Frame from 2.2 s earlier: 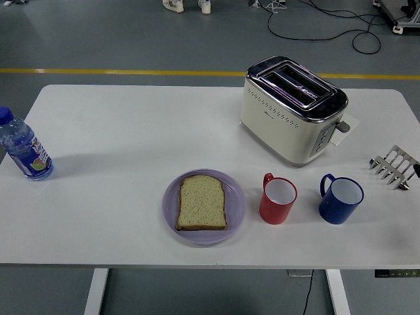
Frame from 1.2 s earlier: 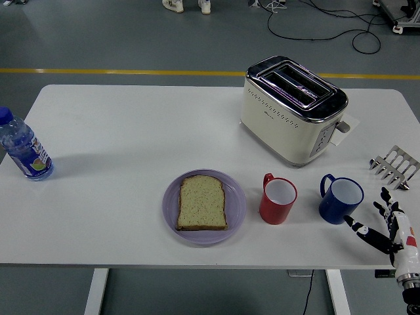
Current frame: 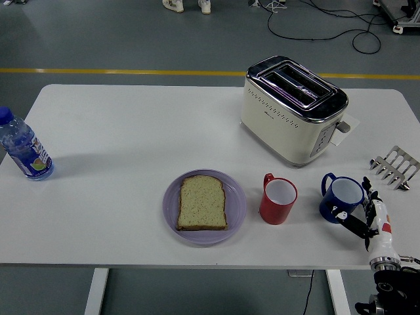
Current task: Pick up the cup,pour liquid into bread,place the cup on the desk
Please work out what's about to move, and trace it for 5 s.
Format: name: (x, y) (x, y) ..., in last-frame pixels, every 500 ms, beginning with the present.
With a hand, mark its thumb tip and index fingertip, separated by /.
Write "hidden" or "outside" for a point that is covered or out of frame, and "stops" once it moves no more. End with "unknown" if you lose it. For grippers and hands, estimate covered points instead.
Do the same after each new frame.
blue mug: (342, 199) (342, 199) (343, 198) (346, 195) (352, 193) (372, 177) (387, 148) (357, 126) (296, 126) (256, 140) (240, 147)
five-fingered robot hand: (325, 203)/(365, 177) (322, 200)/(361, 175) (322, 198)/(363, 175) (327, 194)/(366, 176) (334, 189)/(369, 179) (352, 174)/(391, 165) (364, 146)/(405, 135) (335, 129)/(371, 109) (278, 141)/(300, 105) (247, 162)/(248, 122) (242, 167)/(228, 132)

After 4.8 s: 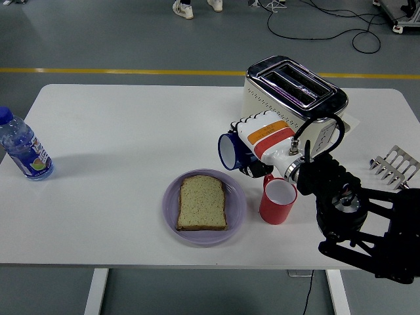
blue mug: (240, 149) (240, 145) (244, 143) (278, 127) (342, 99) (384, 116) (381, 148) (368, 177) (358, 191) (351, 195) (346, 195)
five-fingered robot hand: (240, 169)/(230, 131) (244, 165)/(224, 134) (247, 163)/(227, 132) (268, 146)/(274, 109) (321, 107)/(354, 78) (362, 119)/(399, 103) (358, 151)/(397, 134) (347, 178)/(383, 162) (338, 191)/(371, 176) (331, 195)/(362, 179) (326, 195)/(357, 178)

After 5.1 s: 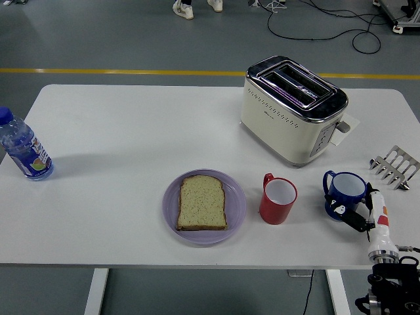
five-fingered robot hand: (325, 196)/(356, 178) (326, 199)/(351, 176) (322, 200)/(354, 171) (321, 198)/(355, 167) (325, 179)/(363, 144) (370, 139)/(398, 99) (418, 135)/(418, 95) (419, 152)/(419, 114) (419, 164)/(419, 129) stops

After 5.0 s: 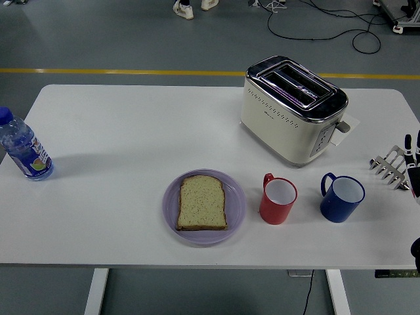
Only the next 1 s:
five-fingered robot hand: (419, 165)/(419, 130) (419, 161)/(419, 125) (419, 157)/(419, 121)

